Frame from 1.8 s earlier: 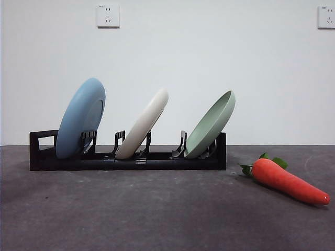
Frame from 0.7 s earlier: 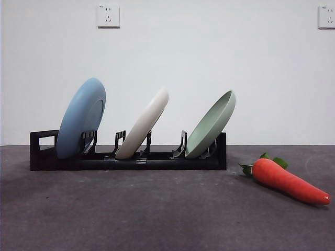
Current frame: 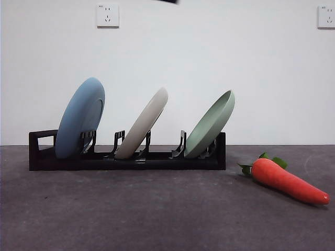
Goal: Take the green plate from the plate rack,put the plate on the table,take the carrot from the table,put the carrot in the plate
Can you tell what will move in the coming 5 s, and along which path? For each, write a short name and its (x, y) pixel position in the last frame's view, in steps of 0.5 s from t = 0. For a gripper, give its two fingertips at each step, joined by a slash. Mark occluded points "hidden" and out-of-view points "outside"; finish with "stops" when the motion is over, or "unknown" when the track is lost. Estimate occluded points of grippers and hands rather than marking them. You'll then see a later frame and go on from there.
green plate: (210, 124) (210, 124) (209, 125) (211, 123) (212, 104) (199, 51) (158, 16) (149, 138) (148, 188) (150, 191) (150, 191)
left gripper: outside (214, 95)/(253, 88) (222, 105)/(245, 103) (227, 107)/(239, 108) (229, 87)/(237, 89) (229, 60)/(237, 62) outside (171, 186)/(178, 194) (175, 206)/(188, 220) (175, 122)/(200, 130) outside
right gripper: outside outside outside outside outside outside outside outside (288, 72)/(334, 84) (268, 113)/(315, 124) (247, 168)/(291, 169)

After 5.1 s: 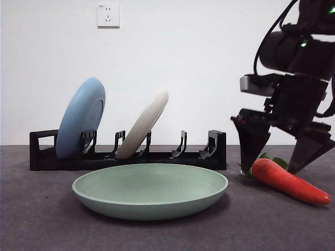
orange carrot with green leaves: (285, 180) (287, 181) (285, 157) (209, 172) (164, 182) stops
right gripper: (244, 174)/(288, 174) (255, 182)/(281, 175) (252, 158)/(278, 150) (180, 169)/(209, 164) (132, 172)/(169, 172) (135, 106)/(186, 122) (306, 35)/(334, 47) outside outside outside outside

